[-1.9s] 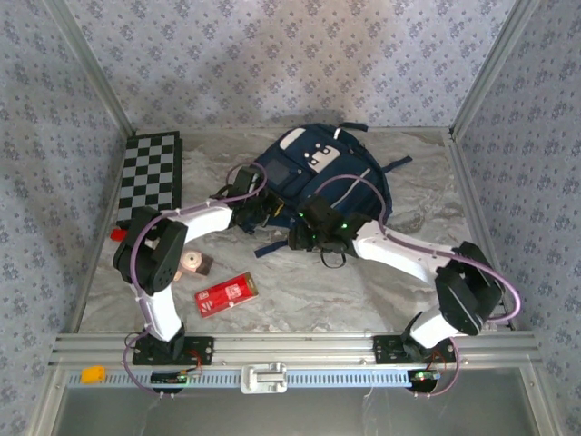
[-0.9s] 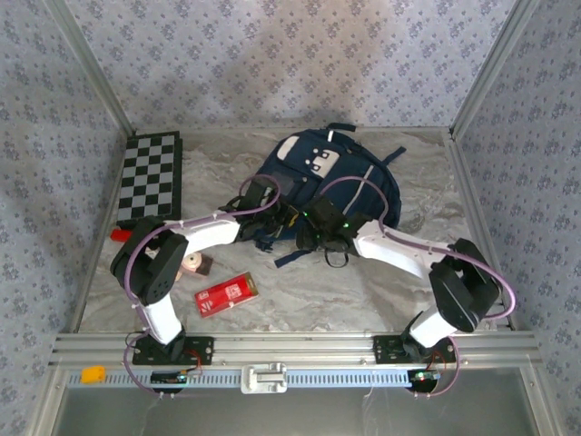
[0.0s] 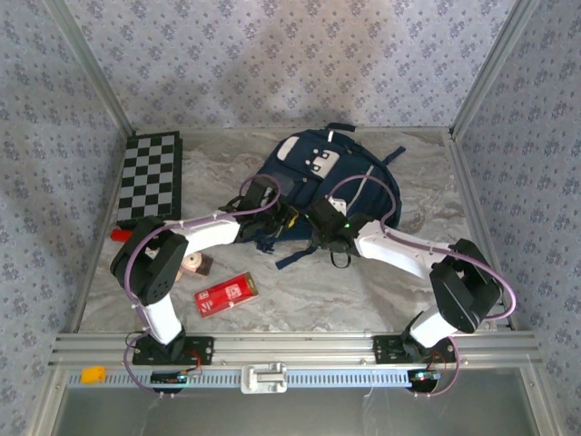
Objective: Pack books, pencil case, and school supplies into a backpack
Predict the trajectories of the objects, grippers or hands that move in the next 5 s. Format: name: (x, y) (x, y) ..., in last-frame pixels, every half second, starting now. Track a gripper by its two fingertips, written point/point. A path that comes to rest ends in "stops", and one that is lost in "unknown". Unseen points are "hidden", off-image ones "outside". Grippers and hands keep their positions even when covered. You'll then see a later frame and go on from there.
left gripper: (299, 214)/(296, 218) (297, 214)/(294, 219) (296, 214)/(293, 219) (285, 201)/(283, 205) (277, 184)/(276, 187) (285, 191)/(282, 200) (301, 213)/(292, 230) (300, 216)/(294, 227) (300, 218)/(297, 223) stops
right gripper: (308, 225)/(310, 232) (302, 224)/(304, 230) (297, 223)/(299, 228) (310, 227)/(312, 233) (314, 230)/(316, 236) (310, 229)/(312, 236) (310, 230)/(311, 236) (306, 227)/(308, 233) (300, 223)/(301, 229) stops

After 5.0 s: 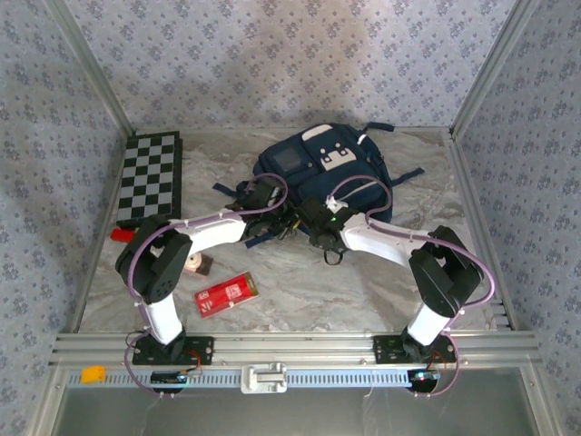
navy blue backpack: (324, 180) (324, 180) (321, 182) (320, 182) (320, 182) (320, 182) (315, 180) stops
left gripper: (300, 220)/(298, 224) (300, 220)/(298, 224) (296, 215)/(293, 220) (294, 214)/(291, 219) (294, 213)/(291, 217) (292, 208)/(289, 214) (288, 200)/(278, 214) (305, 216)/(298, 227) (300, 215)/(296, 220) (294, 215)/(291, 219) (288, 214)/(286, 218)
right gripper: (299, 219)/(300, 224) (298, 217)/(300, 223) (313, 228)/(316, 233) (308, 223)/(310, 228) (312, 225)/(314, 230) (325, 232)/(327, 239) (308, 232)/(309, 238) (307, 231)/(308, 237) (306, 229)/(308, 236) (303, 227)/(305, 233) (300, 224)/(302, 230)

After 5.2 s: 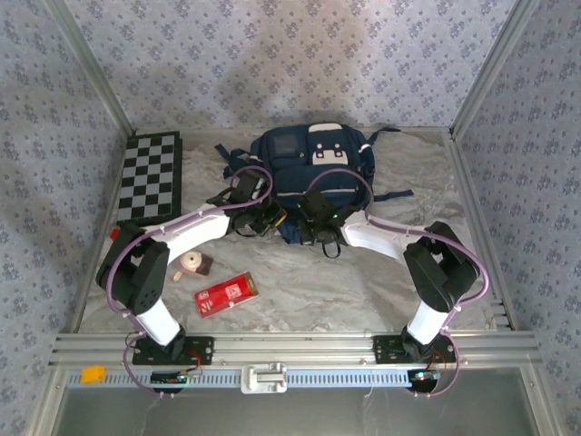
navy blue backpack: (311, 179) (305, 183) (300, 181) (301, 181) (302, 181) (295, 190) (296, 189) (298, 190) (299, 192) (300, 193) (304, 193)
left gripper: (286, 213)/(283, 218) (260, 202)/(259, 205) (251, 186)/(239, 201) (265, 202)/(258, 211) (280, 217)/(277, 222) (246, 215)/(243, 219) (242, 214)/(241, 218) (262, 213)/(260, 217) (271, 221)/(267, 225) (271, 232)/(267, 235) (277, 231)/(274, 236)
right gripper: (299, 223)/(300, 229) (318, 223)/(320, 230) (290, 221)/(291, 227) (287, 222)/(289, 228) (285, 223)/(287, 230) (311, 223)/(313, 229) (322, 221)/(323, 227) (311, 206)/(312, 212) (304, 198)/(305, 205) (304, 196)/(305, 202) (308, 193)/(310, 199)

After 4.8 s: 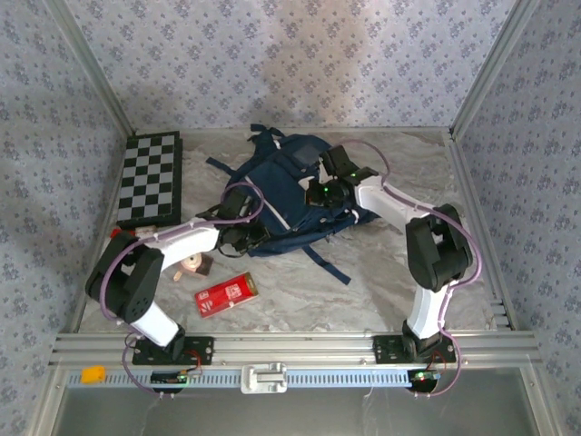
navy blue backpack: (300, 193) (310, 194) (320, 196) (318, 195) (316, 194) (315, 193) stops
left gripper: (271, 234)/(267, 238) (288, 227)/(286, 233) (305, 219)/(304, 229) (326, 229)/(324, 237) (325, 227)/(322, 234) (318, 222)/(315, 229) (316, 220)/(312, 227) (318, 216)/(312, 224) stops
right gripper: (306, 194)/(307, 201) (312, 192)/(314, 197) (319, 189)/(321, 193) (316, 187)/(319, 192) (314, 184)/(317, 189) (313, 181)/(316, 185) stops

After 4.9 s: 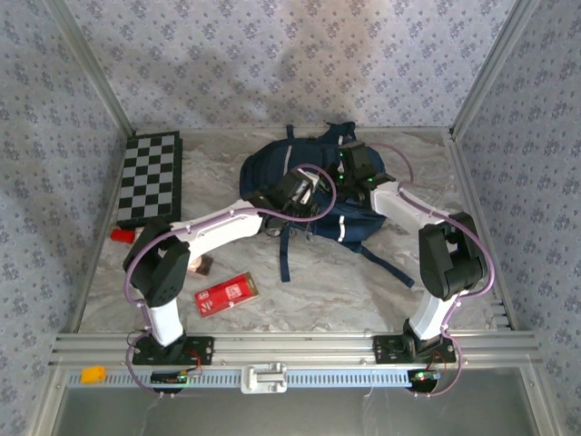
left gripper: (318, 213)/(312, 221) (318, 214)/(312, 223) (311, 223)/(309, 229) (316, 221)/(312, 228) (316, 219)/(313, 226) (316, 217)/(312, 223) (316, 217)/(312, 223) (314, 217)/(310, 224) (313, 217)/(309, 225) (314, 212)/(309, 220) (310, 208)/(305, 215)

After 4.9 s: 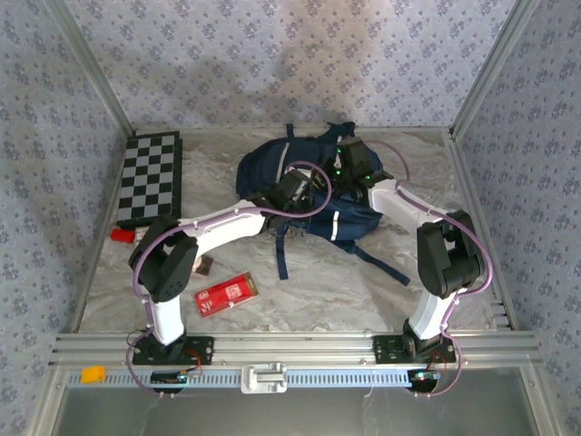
left gripper: (311, 208)/(307, 215) (302, 208)/(298, 215) (293, 207)/(289, 215) (299, 214)/(295, 221) (315, 224)/(310, 231) (317, 224)/(312, 231) (319, 217)/(314, 223) (310, 217)/(306, 223) (286, 223)/(283, 229) (310, 224)/(307, 231) (319, 224)/(315, 233)
right gripper: (310, 177)/(313, 182) (309, 184)/(314, 192) (307, 190)/(315, 201) (320, 194)/(330, 207) (343, 195)/(352, 210) (336, 198)/(347, 211) (325, 213)/(330, 220) (321, 212)/(324, 217) (331, 203)/(335, 209) (333, 202)/(342, 214) (334, 207)/(340, 217)

